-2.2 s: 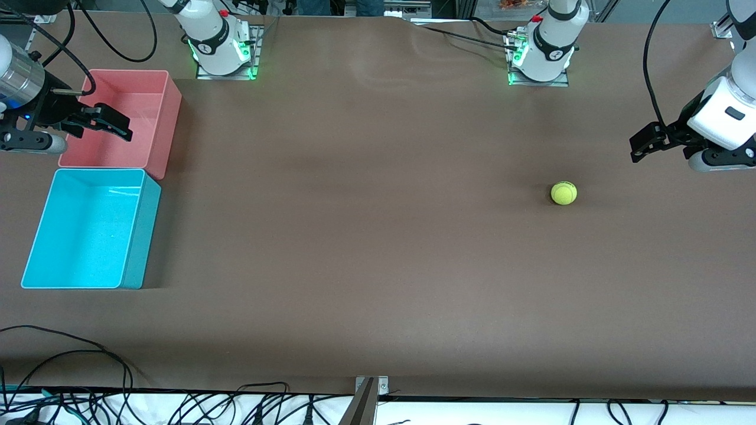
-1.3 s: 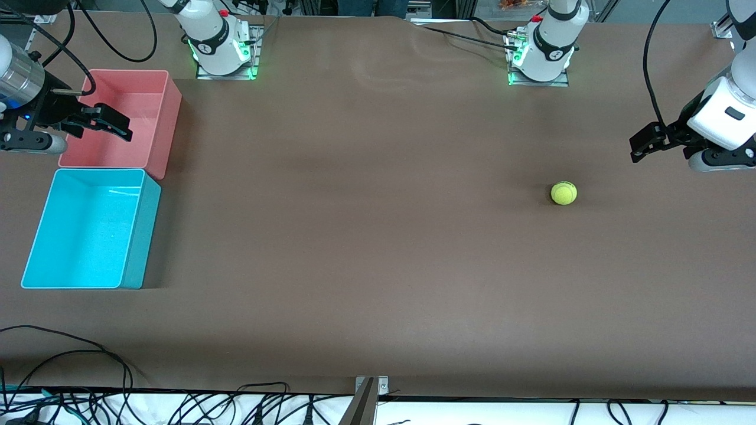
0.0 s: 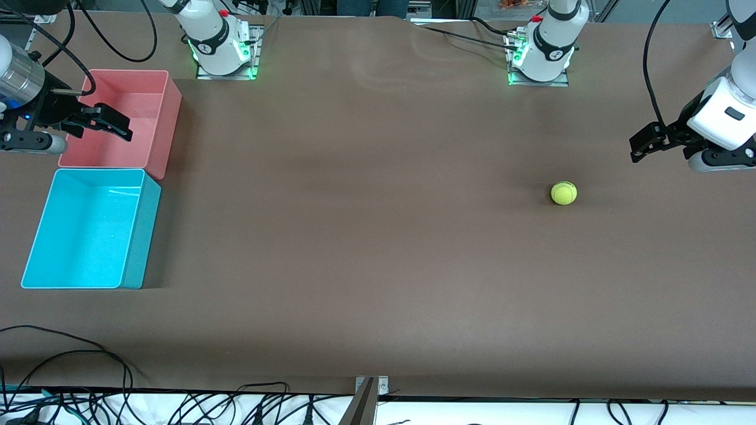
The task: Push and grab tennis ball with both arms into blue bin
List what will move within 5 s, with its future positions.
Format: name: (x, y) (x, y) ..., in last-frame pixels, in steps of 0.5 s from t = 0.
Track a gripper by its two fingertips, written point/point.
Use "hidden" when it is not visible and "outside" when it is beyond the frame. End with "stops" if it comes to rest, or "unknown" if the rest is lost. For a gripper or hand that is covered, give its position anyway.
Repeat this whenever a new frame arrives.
robot's left gripper: (635, 157)/(684, 154) (633, 157)/(681, 155) (632, 158)/(680, 155) (632, 158)/(680, 155) (632, 158)/(679, 155) (630, 165)/(674, 160) (638, 169)/(649, 167) (641, 173)/(641, 173) (629, 200)/(629, 200) (613, 207)/(613, 207) (591, 199)/(591, 199)

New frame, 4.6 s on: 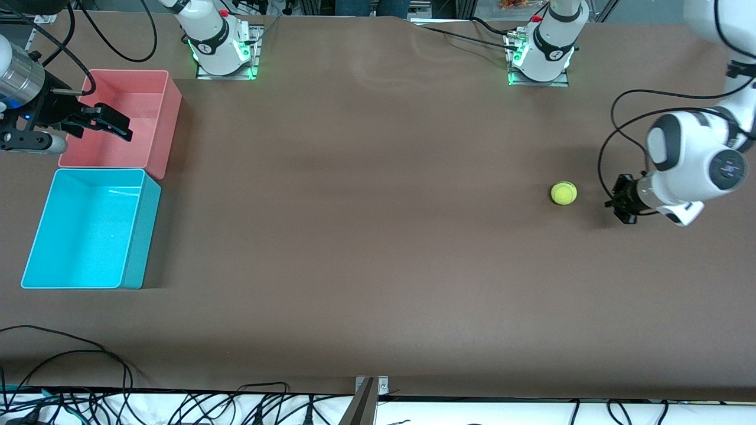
yellow tennis ball: (563, 192) (563, 192) (563, 192) (563, 192) (482, 189) (388, 184) (293, 176) (230, 169) (200, 165) (196, 162) (203, 161)
robot's left gripper: (607, 206)/(607, 205) (590, 199)/(590, 199) (605, 194)/(605, 194) (617, 191)/(617, 191) (541, 188)/(541, 188) (576, 200)/(576, 200) (611, 214)/(611, 213) (656, 209)/(658, 208) (650, 208)/(672, 200) (650, 211)/(692, 198) (655, 211)/(698, 198)
robot's right gripper: (84, 134)/(128, 137) (84, 134)/(128, 137) (84, 134)/(128, 137) (84, 134)/(128, 137) (84, 134)/(128, 137) (84, 134)/(128, 137) (84, 134)/(129, 137) (86, 134)/(131, 136) (103, 133)/(147, 134) (128, 141)/(168, 142) (159, 149)/(194, 149)

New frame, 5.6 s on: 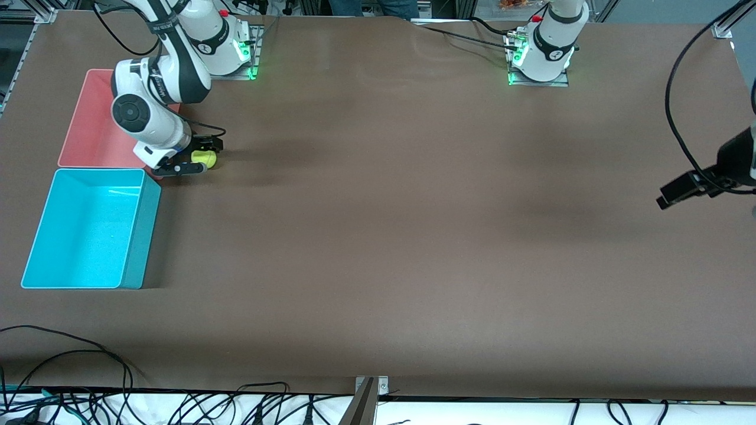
yellow tennis ball: (204, 158) (204, 158) (204, 158) (169, 164) (131, 175) (120, 184) (123, 190) stops
robot's left gripper: (662, 203)/(706, 192) (653, 169)/(698, 163) (650, 169)/(696, 164) (643, 169)/(691, 165) (640, 170)/(688, 166) (639, 170)/(687, 167) (635, 170)/(683, 167) (636, 170)/(684, 166) (635, 170)/(683, 167) (631, 170)/(677, 168) (630, 170)/(677, 168)
robot's right gripper: (185, 152)/(215, 150) (189, 158)/(219, 156) (196, 158)/(216, 157) (168, 159)/(190, 158) (111, 174)/(136, 170) (112, 192)/(135, 186) (115, 192)/(136, 186) (105, 196)/(136, 187) (71, 185)/(106, 174) (70, 175)/(110, 162) (94, 155)/(140, 150)

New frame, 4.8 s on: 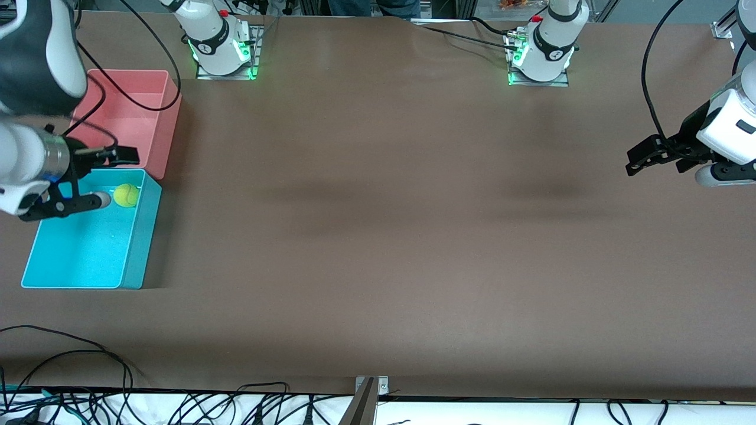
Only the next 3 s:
robot's right gripper: (92, 166)/(136, 159) (88, 150)/(136, 150) (71, 135)/(116, 139) (73, 132)/(118, 136) (70, 133)/(117, 133) stops

